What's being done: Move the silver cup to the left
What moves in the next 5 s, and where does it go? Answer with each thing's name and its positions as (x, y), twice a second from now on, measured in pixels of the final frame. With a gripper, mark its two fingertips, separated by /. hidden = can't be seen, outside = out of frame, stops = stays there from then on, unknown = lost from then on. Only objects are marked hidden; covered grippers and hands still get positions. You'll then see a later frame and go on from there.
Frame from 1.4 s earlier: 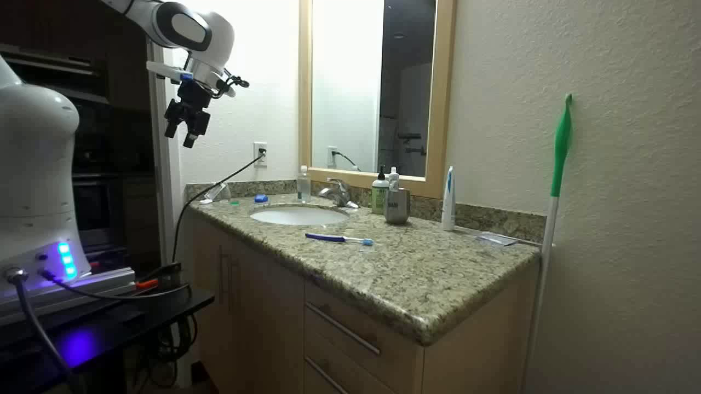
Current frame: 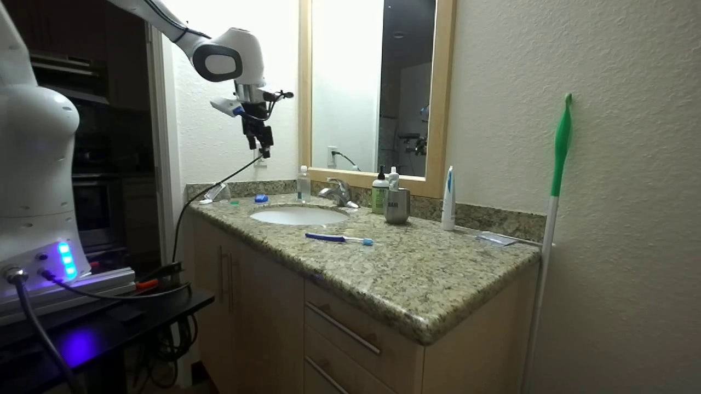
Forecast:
silver cup: (396, 206) (396, 206) (396, 206) (396, 206) (396, 206) (396, 206) (396, 206) (392, 207) (388, 207) (381, 201) (364, 190)
white toothpaste tube: (394, 193) (394, 193) (394, 193) (394, 193) (394, 193) (394, 193) (396, 193) (394, 193) (392, 194) (385, 188) (368, 178)
gripper: (267, 157)/(254, 150) (321, 155)/(312, 149) (354, 159)/(348, 154) (375, 163)/(371, 160) (374, 170)/(379, 170) (380, 178)/(387, 176) (382, 195)/(393, 191) (374, 201)/(385, 200) (380, 204)/(384, 203) (377, 204)/(378, 204) (365, 172)/(365, 172)

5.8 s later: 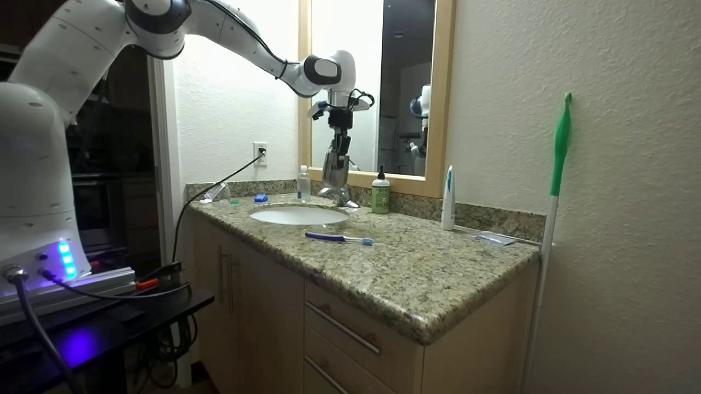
silver cup: (335, 171) (297, 175) (278, 171) (261, 167) (266, 165) (272, 164) (278, 165) (280, 173) (285, 185) stops
white toothpaste tube: (338, 160) (300, 163) (281, 160) (263, 157) (266, 156) (271, 155) (276, 156) (280, 163) (285, 176) stops
gripper: (341, 168)/(341, 168) (306, 172)/(305, 172) (284, 169)/(283, 169) (269, 166)/(268, 166) (267, 162)/(266, 162) (275, 165)/(274, 165) (281, 166)/(280, 166) (281, 170)/(281, 170) (286, 184)/(286, 184) (284, 187)/(285, 186) (290, 179)/(292, 176)

